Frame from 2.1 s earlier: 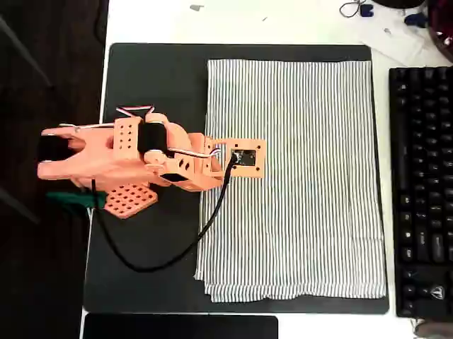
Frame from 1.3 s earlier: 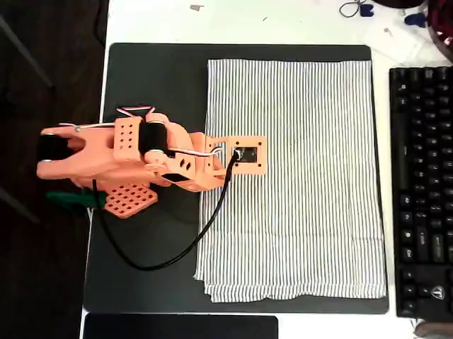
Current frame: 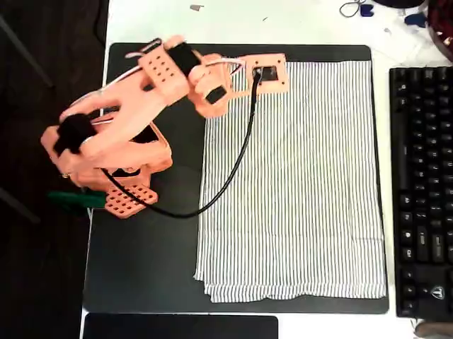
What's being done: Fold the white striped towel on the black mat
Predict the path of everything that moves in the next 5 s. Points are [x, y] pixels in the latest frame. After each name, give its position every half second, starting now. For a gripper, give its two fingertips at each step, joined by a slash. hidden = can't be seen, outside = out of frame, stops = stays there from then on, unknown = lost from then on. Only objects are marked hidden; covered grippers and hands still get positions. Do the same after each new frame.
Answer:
white striped towel: [291, 182] [291, 182] [291, 182] [291, 182] [291, 183] [290, 187] [291, 192] [292, 218] [292, 238] [292, 242] [292, 246]
pink robot gripper: [221, 103]/[220, 90] [244, 76]/[243, 52] [276, 77]/[277, 52] [291, 78]/[292, 55] [284, 82]/[286, 64] [282, 86]/[284, 79] [285, 102]/[286, 95] [286, 165]/[288, 159] [284, 228]/[286, 222] [282, 268]/[285, 260] [280, 283]/[285, 273]

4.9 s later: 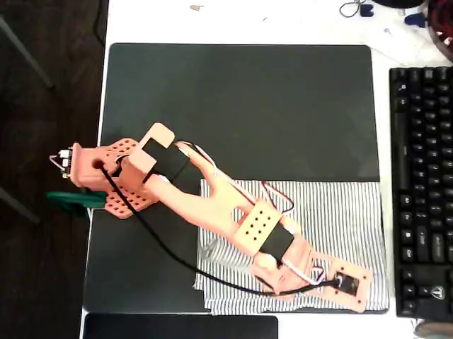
white striped towel: [292, 246] [292, 246] [292, 246] [292, 246] [292, 246] [292, 246] [292, 246] [292, 246] [301, 243] [260, 239] [249, 254]
pink robot gripper: [280, 286]/[285, 277] [277, 272]/[285, 256] [276, 252]/[282, 234] [231, 249]/[245, 237] [199, 238]/[220, 233] [189, 237]/[216, 235] [186, 235]/[215, 234] [193, 240]/[222, 242] [218, 236]/[226, 234] [185, 230]/[193, 229] [189, 230]/[197, 229]

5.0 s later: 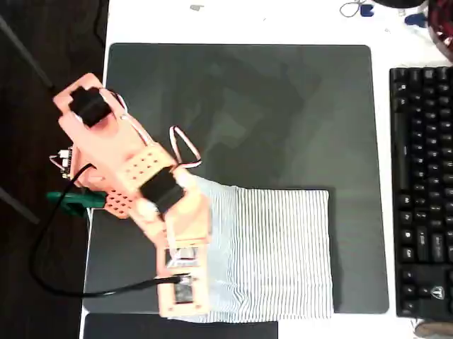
white striped towel: [249, 254] [281, 258] [293, 260] [293, 260] [294, 260] [295, 259] [319, 230] [331, 204] [334, 192] stops
pink robot gripper: [189, 230]/[197, 229] [289, 244]/[297, 242] [328, 252]/[367, 234] [309, 226]/[322, 200] [300, 225]/[303, 197] [301, 218]/[302, 205] [323, 186]/[322, 178] [335, 161]/[334, 153] [332, 151]/[331, 132] [290, 156]/[293, 132] [232, 178]/[234, 166]

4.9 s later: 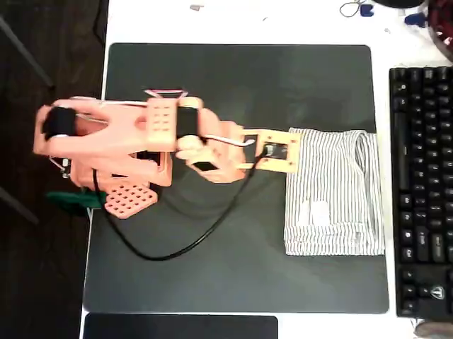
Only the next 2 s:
pink robot gripper: [235, 177]/[238, 164] [220, 181]/[221, 175] stops

